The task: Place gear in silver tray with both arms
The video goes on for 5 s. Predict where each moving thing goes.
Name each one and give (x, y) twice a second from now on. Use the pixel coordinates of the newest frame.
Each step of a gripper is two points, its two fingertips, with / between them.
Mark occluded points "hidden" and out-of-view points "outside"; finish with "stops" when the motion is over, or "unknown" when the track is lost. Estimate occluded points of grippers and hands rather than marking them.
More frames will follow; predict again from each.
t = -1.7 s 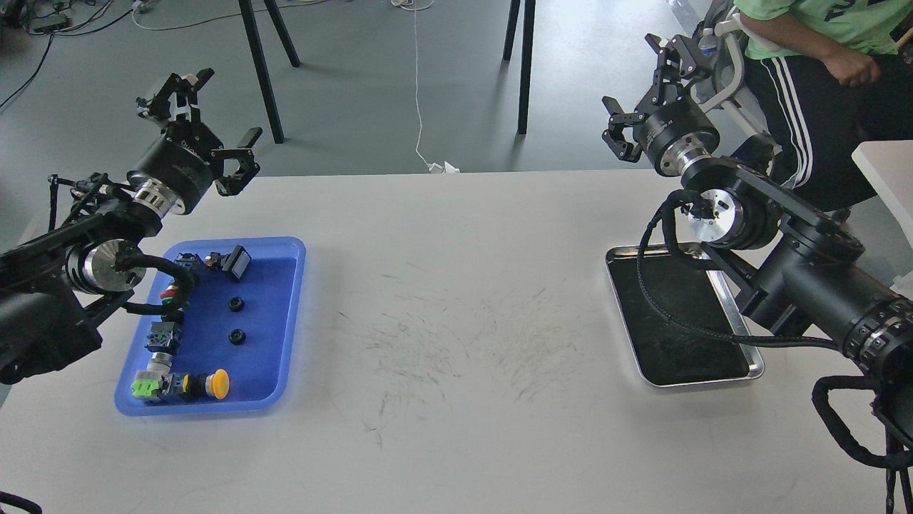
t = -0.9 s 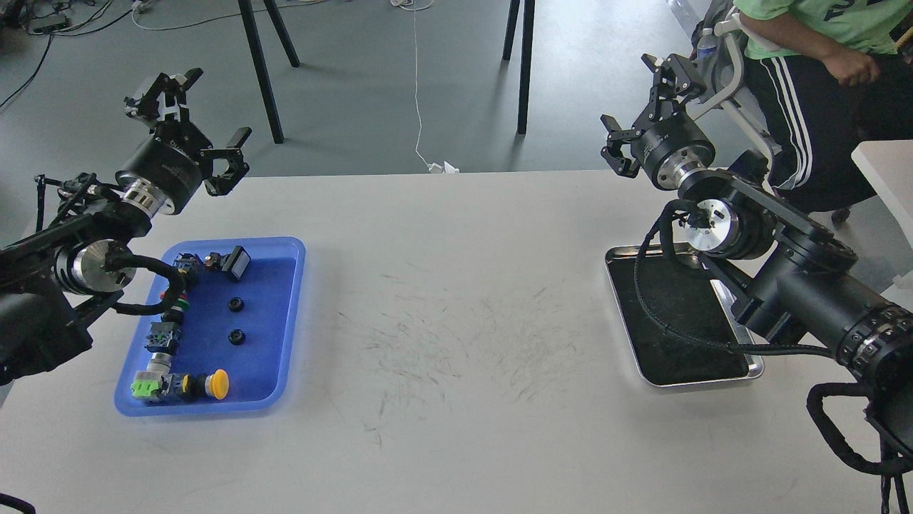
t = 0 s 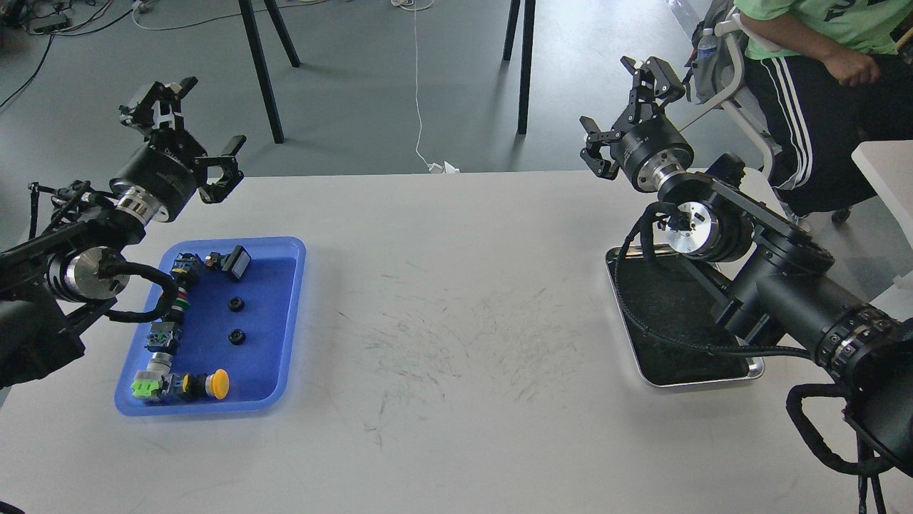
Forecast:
robot's left gripper: (191, 84)/(238, 136) (188, 85)/(235, 137) (189, 85)/(236, 137) (189, 84)/(235, 137) (187, 85)/(234, 137) (186, 84)/(233, 136) (174, 83)/(221, 136) (166, 105)/(210, 157) (179, 97)/(219, 152) (154, 41)/(191, 104) (120, 12)/(156, 80)

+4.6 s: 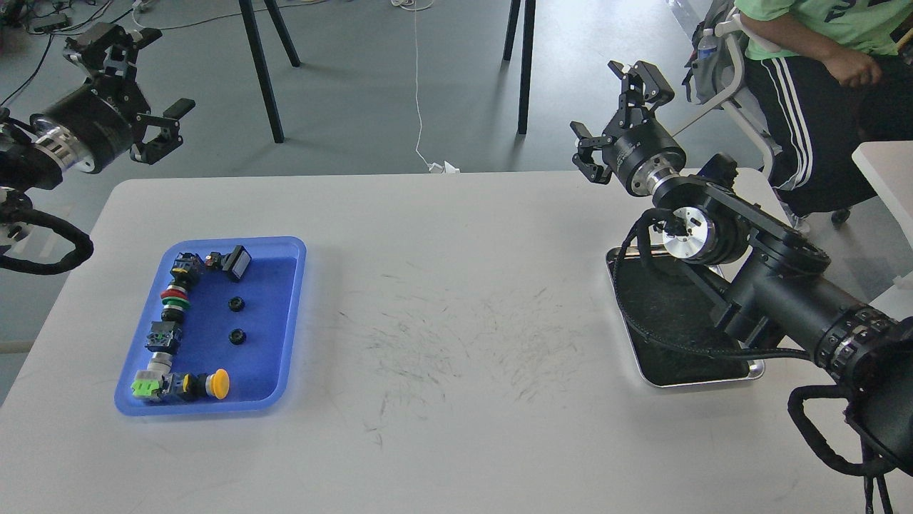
robot's left gripper: (151, 38)/(186, 103) outside/(145, 62) (135, 14)/(165, 80) outside/(153, 48) (188, 28)/(214, 94) (259, 165)/(236, 205) (230, 181)/(194, 206) (252, 221)/(213, 233) (249, 283)/(207, 279) (253, 292)/(215, 281) (261, 303)/(223, 289)
robot's right gripper: (614, 66)/(578, 121) (613, 68)/(577, 122) (610, 71)/(576, 126) (610, 79)/(576, 133) (609, 81)/(575, 135) (613, 86)/(579, 139) stops

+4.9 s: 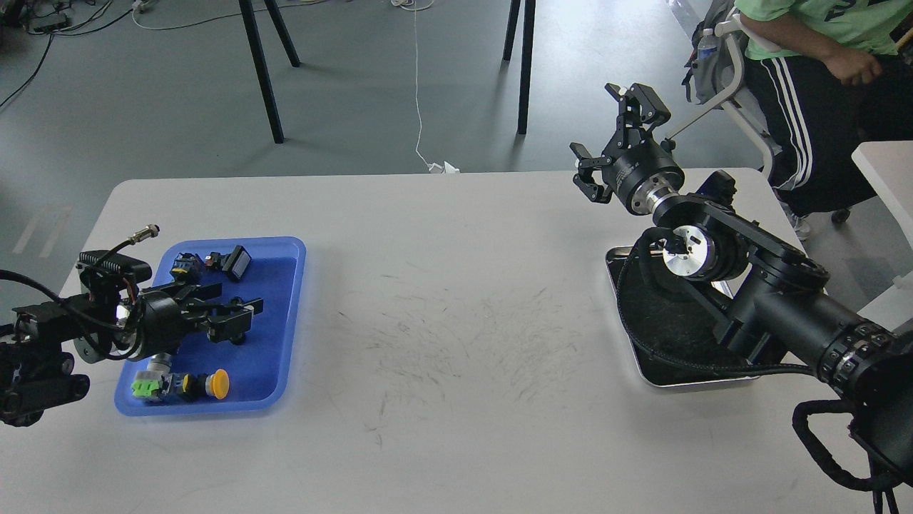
small black gear: (237, 304) (237, 304) (237, 304) (237, 304) (237, 304) (230, 289) (219, 269) (293, 199) (430, 221) (522, 289) (515, 313)
robot's left gripper: (260, 303)/(222, 290) (255, 300)/(219, 288) (256, 311)/(223, 299) (257, 306)/(233, 297) (252, 302)/(236, 297) (250, 303)/(239, 299) (229, 269)/(218, 266) (279, 174)/(269, 173) (473, 218)/(463, 214) (561, 303)/(550, 296) (536, 319)/(524, 310)
robot's right gripper: (610, 88)/(577, 142) (611, 88)/(577, 142) (611, 86)/(578, 140) (612, 88)/(579, 141) (611, 87)/(578, 140) (611, 87)/(577, 140) (611, 87)/(578, 140) (606, 89)/(575, 143) (646, 24)/(608, 84) (658, 18)/(619, 78) (656, 23)/(617, 82)

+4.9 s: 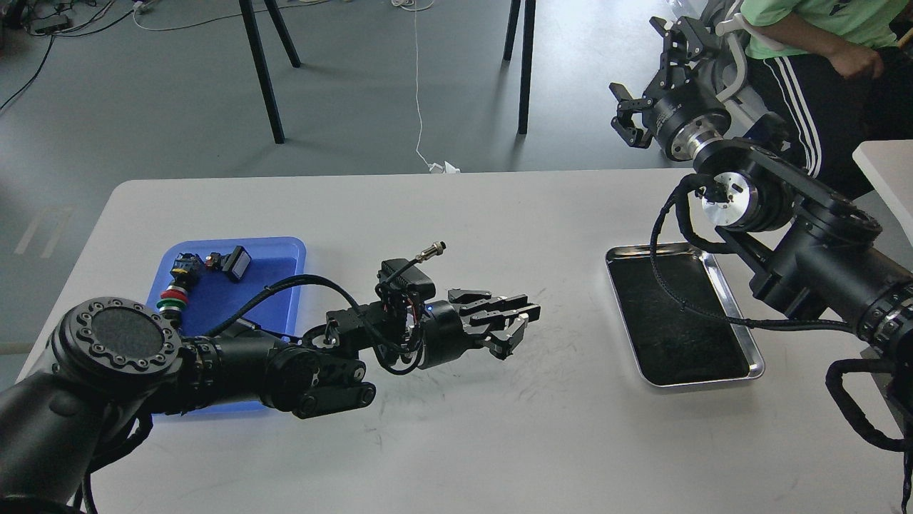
small black gear: (516, 308) (506, 334) stops
robot's left gripper: (539, 308)/(528, 300) (529, 335)/(513, 321) (548, 309)/(521, 289) (450, 175)/(409, 167) (284, 77)/(257, 108) (214, 71)/(212, 120) (207, 71)/(216, 125) (204, 72)/(213, 127) stops
robot's right gripper: (656, 22)/(618, 82) (653, 25)/(615, 85) (645, 34)/(609, 93) (621, 56)/(598, 116) (563, 82)/(575, 136) (515, 141)/(554, 165) (507, 243)/(545, 219) (508, 319)/(526, 267) (509, 358)/(517, 305) (518, 364)/(524, 315) (523, 361)/(530, 317)

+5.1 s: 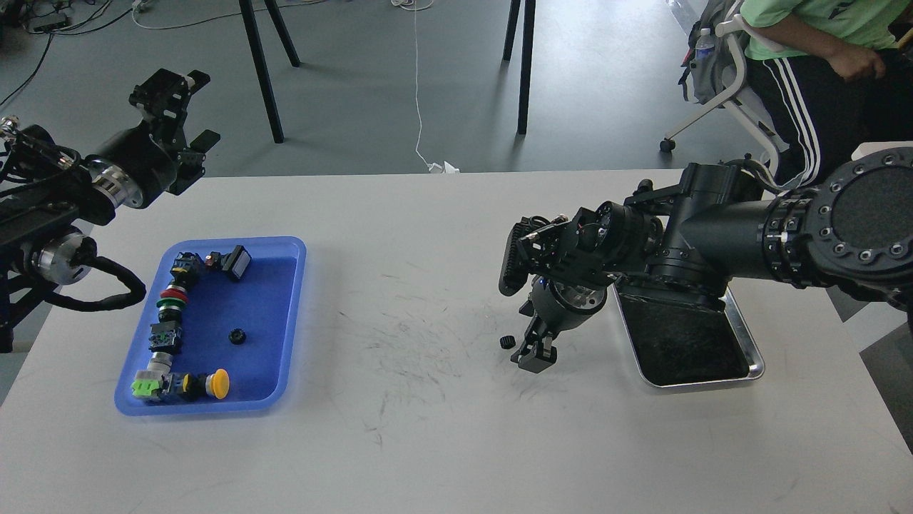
small black gear: (506, 341) (506, 341) (506, 341) (506, 341) (506, 341) (519, 319) (550, 266) (585, 222) (631, 211) (666, 209) (664, 236)
robot's right gripper: (521, 361)/(528, 317) (508, 363)/(515, 324) (512, 361)/(518, 332) (511, 355)/(515, 334) (508, 351)/(511, 339) (509, 341)/(509, 340) (505, 287)/(505, 286) (592, 223)/(592, 223) (635, 213)/(636, 213) (673, 210)/(675, 210) (664, 234)/(665, 235)

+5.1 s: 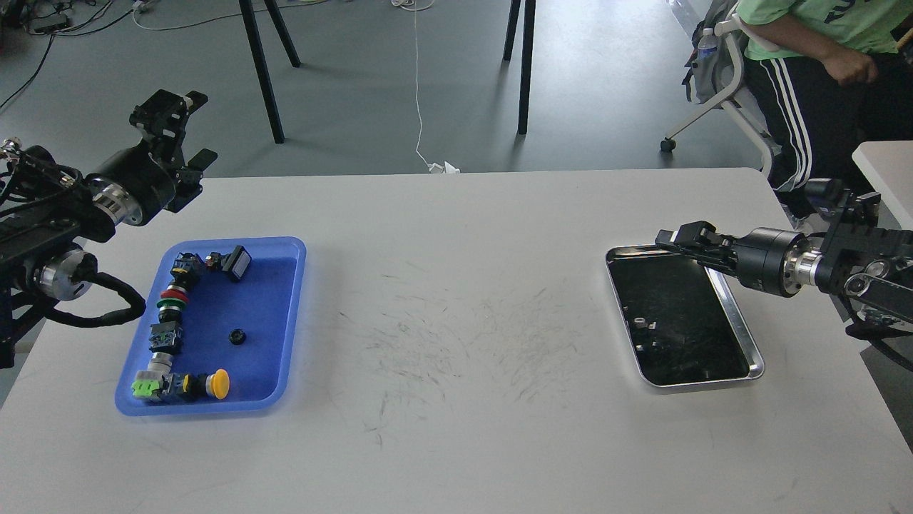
small black gear: (662, 241) (666, 274) (668, 279) stops
robot's left gripper: (197, 97)/(209, 150) (195, 100)/(207, 153) (204, 101)/(215, 154) (204, 102)/(215, 155) (192, 96)/(209, 150) (136, 67)/(172, 123) (158, 95)/(191, 150) (99, 120)/(107, 174) (153, 182)/(132, 219) (217, 252)/(178, 255) (271, 296)/(234, 279)
robot's right gripper: (663, 240)/(664, 241) (665, 272)/(668, 274) (662, 273)/(676, 284) (656, 249)/(681, 271) (672, 109)/(675, 150) (665, 76)/(660, 121) (667, 83)/(662, 129) (663, 89)/(657, 137) (652, 98)/(645, 145) (648, 101)/(642, 148) (670, 82)/(657, 131)

